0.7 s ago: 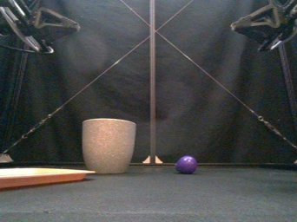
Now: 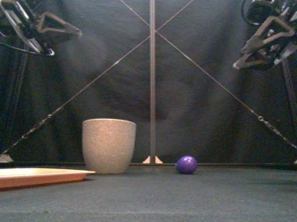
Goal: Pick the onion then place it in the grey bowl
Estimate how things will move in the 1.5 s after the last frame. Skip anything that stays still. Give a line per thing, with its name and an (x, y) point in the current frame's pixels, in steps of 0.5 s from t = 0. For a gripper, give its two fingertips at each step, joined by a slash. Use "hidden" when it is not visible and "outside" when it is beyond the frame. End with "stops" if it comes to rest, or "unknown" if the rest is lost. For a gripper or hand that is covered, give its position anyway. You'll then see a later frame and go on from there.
left gripper: (81, 32)/(80, 36) (83, 35)/(82, 38) (82, 39)/(81, 42) (81, 44)/(80, 47)
right gripper: (242, 51)/(234, 66) (281, 125)/(274, 122) (295, 152)/(288, 150) (295, 174)/(295, 171)

